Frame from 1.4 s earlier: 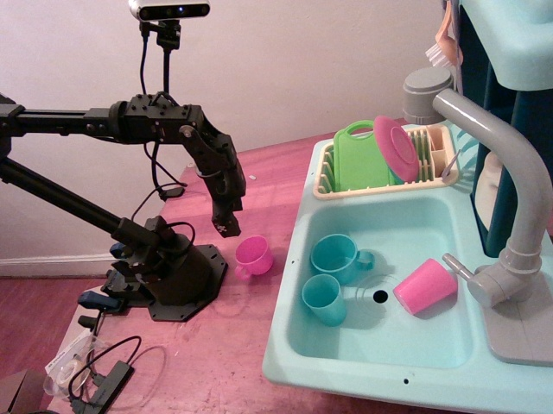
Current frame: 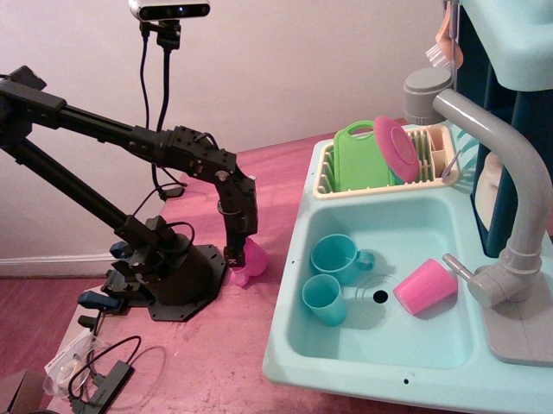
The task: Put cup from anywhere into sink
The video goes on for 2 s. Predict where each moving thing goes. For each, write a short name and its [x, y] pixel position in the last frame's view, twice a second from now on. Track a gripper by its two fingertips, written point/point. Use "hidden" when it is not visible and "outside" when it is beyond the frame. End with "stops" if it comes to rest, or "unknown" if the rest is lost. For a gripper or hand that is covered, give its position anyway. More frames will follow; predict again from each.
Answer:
pink mug with handle: [248, 261] [249, 260] [248, 256] [248, 252] [245, 229]
black robot gripper: [232, 267]/[242, 266] [237, 266]/[245, 264] [237, 256]/[246, 254] [237, 247]/[247, 244] [234, 219]/[243, 217]

